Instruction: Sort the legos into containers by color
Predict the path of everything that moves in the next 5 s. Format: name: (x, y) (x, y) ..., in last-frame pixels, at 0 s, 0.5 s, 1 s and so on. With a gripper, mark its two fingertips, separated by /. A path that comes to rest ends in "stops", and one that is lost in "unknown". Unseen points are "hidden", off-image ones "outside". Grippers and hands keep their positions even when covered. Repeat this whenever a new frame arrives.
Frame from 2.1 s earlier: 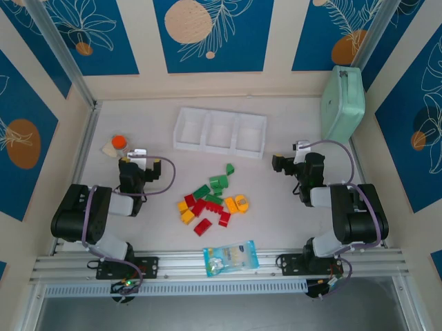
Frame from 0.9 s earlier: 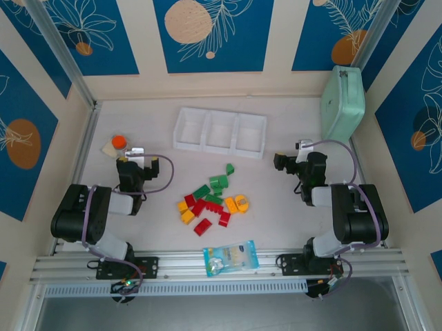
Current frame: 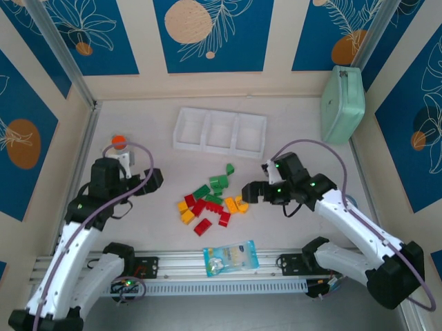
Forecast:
rounded yellow lego: (242, 203) (242, 203) (242, 203) (243, 203) (244, 203) (243, 193) (243, 176) (245, 143) (245, 136) hidden hidden
robot's left gripper: (136, 179)/(159, 173) (140, 193)/(162, 188) (140, 192)/(163, 190) stops
robot's right gripper: (245, 196)/(266, 196) (235, 204)/(256, 200) (233, 205)/(250, 201) (239, 205)/(253, 201) (240, 204)/(252, 201) (242, 204)/(251, 201) (241, 169)/(251, 167) (244, 136)/(253, 136) (241, 136)/(250, 136) (240, 139)/(253, 140) (233, 170)/(252, 167)

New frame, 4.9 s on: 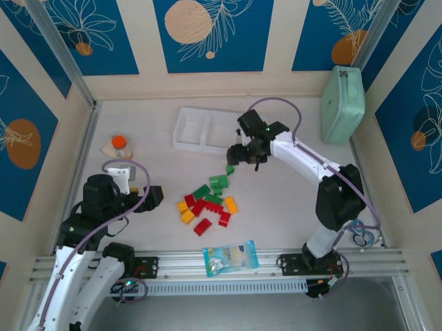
long yellow lego brick: (231, 205) (231, 205) (231, 205) (244, 204) (251, 203) (250, 203) (248, 203) (247, 203) stops
robot's right gripper: (234, 161)/(252, 159) (231, 199)/(249, 192) (229, 206)/(245, 199) (247, 199)/(261, 196) (247, 198)/(270, 199) (250, 192)/(271, 201) (244, 199)/(262, 203) (242, 199)/(257, 199) (236, 197)/(252, 197) (238, 198)/(258, 198) (236, 204)/(258, 195)

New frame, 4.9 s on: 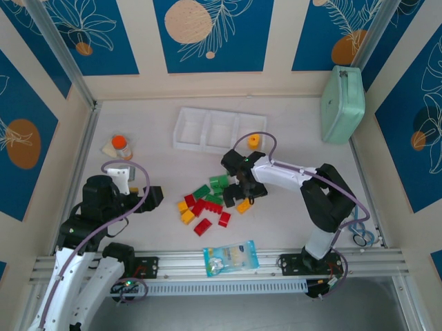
long yellow lego brick: (245, 205) (245, 205) (246, 205) (249, 198) (249, 164) (247, 141) (245, 140) (247, 144) (248, 144) hidden (248, 144)
robot's right gripper: (234, 203)/(256, 195) (237, 210)/(257, 199) (240, 211)/(256, 200) (243, 208)/(255, 201) (240, 186)/(253, 181) (239, 136)/(253, 135) (239, 134)/(254, 134) (234, 136)/(255, 137) (229, 157)/(252, 157) (224, 173)/(246, 173) (223, 165)/(241, 165)

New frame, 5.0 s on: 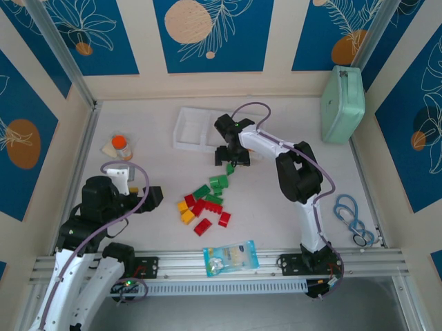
curved green lego: (230, 169) (230, 169) hidden hidden hidden hidden (222, 143) (222, 143) hidden hidden hidden
robot's right gripper: (223, 165)/(241, 165) (224, 170)/(239, 168) (228, 170)/(235, 168) (223, 160)/(229, 158) (213, 124)/(220, 123) (214, 130)/(227, 128) (211, 134)/(234, 130) (220, 163)/(241, 161) (218, 181)/(233, 178) (221, 181)/(232, 178) (226, 181)/(234, 179)

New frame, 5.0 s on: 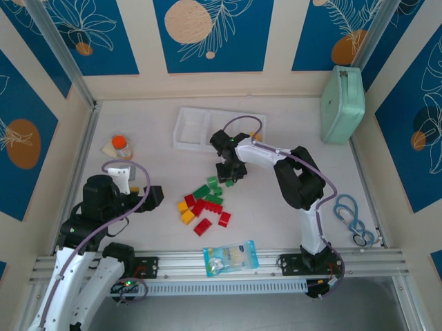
green lego block: (229, 181) (226, 168) hidden (214, 136) (216, 135) (216, 135) (216, 135) hidden hidden hidden (216, 135)
green lego block: (212, 182) (212, 182) (212, 182) (212, 182) (212, 182) (212, 182) (212, 182) (215, 181) (218, 181) stops
robot's right gripper: (226, 181)/(234, 179) (224, 167)/(231, 166) (217, 125)/(223, 125) (213, 126)/(223, 126) (213, 125)/(231, 125) (211, 151)/(230, 149) (210, 181)/(224, 176) (210, 180)/(219, 177) (215, 178)/(222, 175) (214, 179)/(225, 174) (217, 181)/(227, 176)

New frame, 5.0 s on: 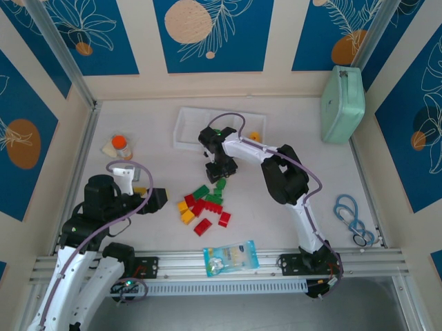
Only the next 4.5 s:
green lego block: (221, 183) (223, 184) (227, 183) (230, 183) hidden hidden (226, 127) stops
robot's left gripper: (147, 189)/(167, 190) (146, 189)/(167, 190) (146, 189)/(166, 190) (146, 189)/(167, 190) (146, 189)/(167, 190) (146, 189)/(167, 190) (147, 189)/(167, 190) (143, 191)/(164, 190) (152, 199)/(176, 199) (160, 204)/(182, 203)
robot's right gripper: (217, 181)/(227, 176) (219, 184)/(231, 178) (222, 187)/(237, 183) (226, 185)/(233, 183) (214, 161)/(220, 159) (213, 123)/(218, 121) (212, 125)/(229, 119) (219, 127)/(242, 122) (241, 172)/(265, 169) (247, 186)/(270, 184)

